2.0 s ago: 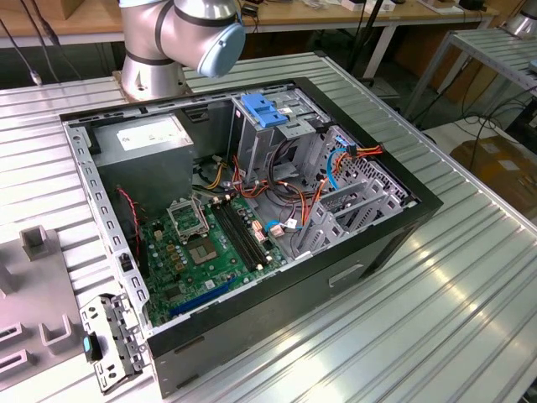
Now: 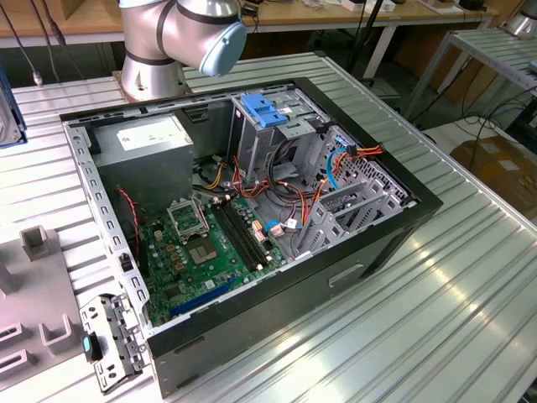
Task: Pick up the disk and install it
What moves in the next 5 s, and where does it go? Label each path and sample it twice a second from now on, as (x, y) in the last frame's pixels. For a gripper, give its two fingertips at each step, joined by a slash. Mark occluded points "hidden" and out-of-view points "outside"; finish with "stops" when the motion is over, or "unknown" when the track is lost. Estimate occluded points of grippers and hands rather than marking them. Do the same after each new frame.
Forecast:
hard disk in blue caddy: (8, 113) (10, 103) (13, 94) (16, 87) (18, 82) (20, 80) (22, 79) (25, 79) (30, 77) (36, 75) (43, 73)

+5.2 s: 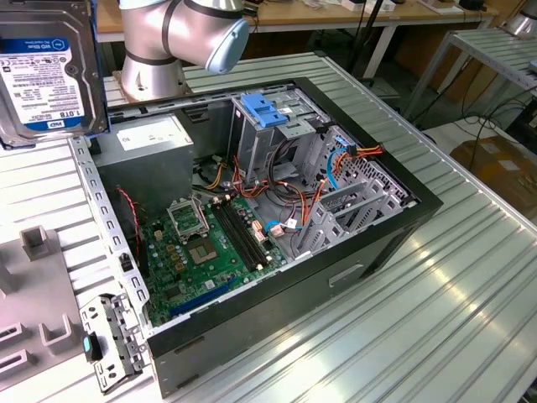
hard disk in blue caddy: (46, 72) (60, 71) (74, 69) (89, 68) (107, 66) (125, 64) (143, 63) (148, 64) (155, 65) (163, 66) (170, 66)
gripper: outside (14, 34)/(18, 49) (33, 33)/(36, 48) (52, 31)/(56, 46) (71, 30)/(76, 44) (89, 29)/(95, 43) (110, 28)/(117, 42) (116, 29)/(123, 42) (121, 31)/(128, 44) (128, 32)/(135, 46) (141, 34)/(149, 47)

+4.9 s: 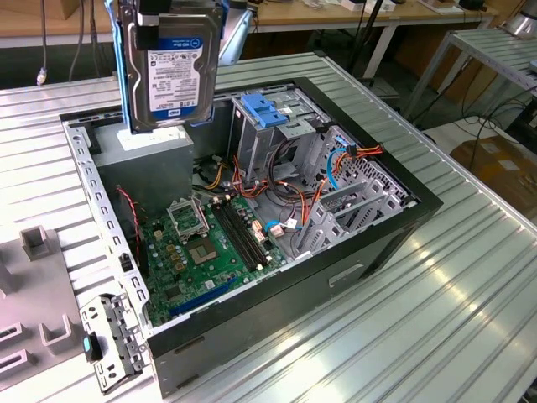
hard disk in blue caddy: (169, 66) (173, 67) (175, 67) (175, 68) (176, 69) (177, 70) (178, 71) (180, 74) (182, 77) (184, 80) (186, 82)
gripper: (139, 33)/(146, 47) (144, 34)/(151, 47) (145, 34)/(153, 48) (145, 35)/(153, 49) (146, 36)/(154, 49) (146, 37)/(154, 50) (147, 38)/(155, 52) (148, 39)/(156, 53) (149, 40)/(157, 54) (152, 44)/(160, 58) (155, 49)/(164, 63)

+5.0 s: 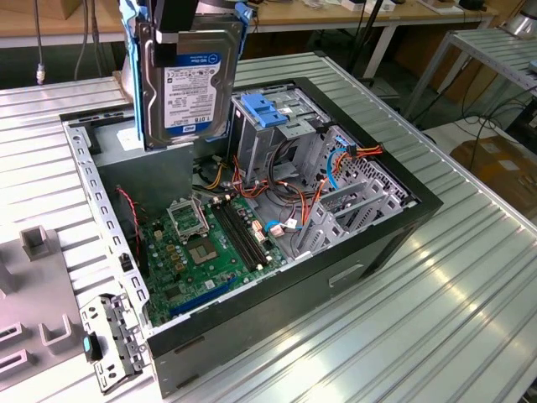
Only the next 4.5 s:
hard disk in blue caddy: (186, 82) (190, 86) (194, 91) (199, 94) (208, 94) (219, 93) (228, 92) (232, 96) (237, 100) (240, 103)
gripper: (155, 49)/(164, 63) (158, 53)/(167, 68) (162, 57)/(171, 73) (166, 62)/(176, 77) (178, 61)/(188, 77) (191, 60)/(201, 75) (200, 59)/(211, 74) (203, 63)/(214, 78) (210, 69)/(221, 85) (215, 75)/(227, 91)

